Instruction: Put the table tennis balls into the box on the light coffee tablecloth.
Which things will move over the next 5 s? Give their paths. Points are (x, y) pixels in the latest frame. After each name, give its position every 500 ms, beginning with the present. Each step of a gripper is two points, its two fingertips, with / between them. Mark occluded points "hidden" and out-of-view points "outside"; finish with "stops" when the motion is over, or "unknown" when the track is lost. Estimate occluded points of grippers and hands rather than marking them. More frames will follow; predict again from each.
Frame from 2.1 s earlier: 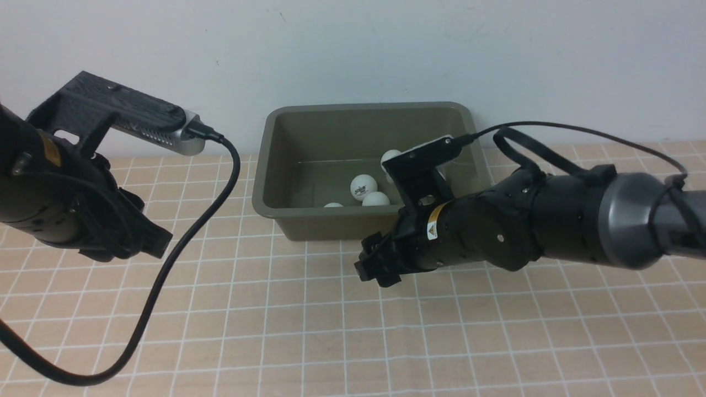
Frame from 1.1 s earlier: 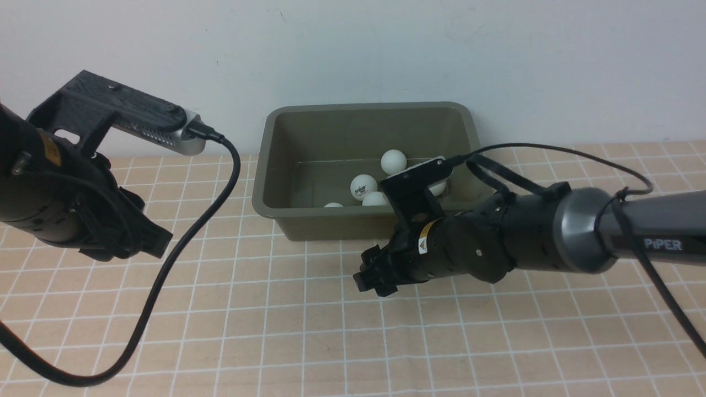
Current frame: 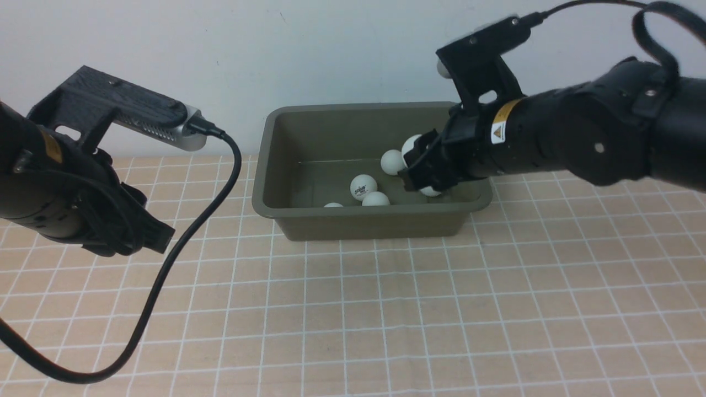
white table tennis ball: (416, 149) hidden (406, 215) stops
robot's left gripper: (120, 226)/(137, 233) (124, 227)/(141, 234) (124, 227)/(141, 234) (124, 227)/(141, 235) (129, 228)/(147, 235) (132, 223)/(150, 230) (136, 215)/(153, 222) (196, 189)/(213, 192) (213, 174)/(230, 176) outside outside
robot's right gripper: (417, 159)/(441, 147) (401, 185)/(423, 171) (472, 73)/(514, 42) outside outside outside outside stops

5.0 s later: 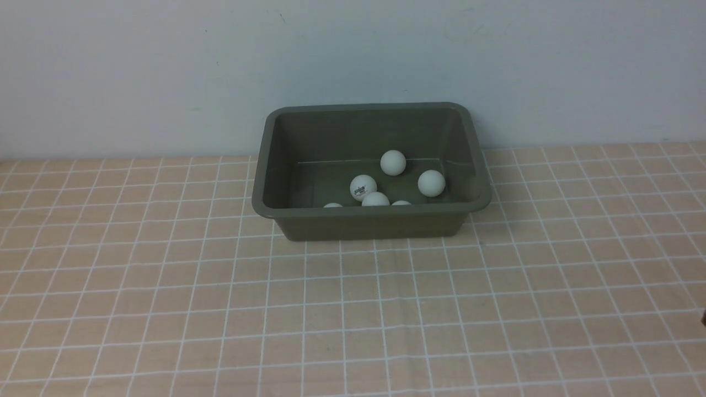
robot's left gripper: outside outside/(12, 382) outside outside stops

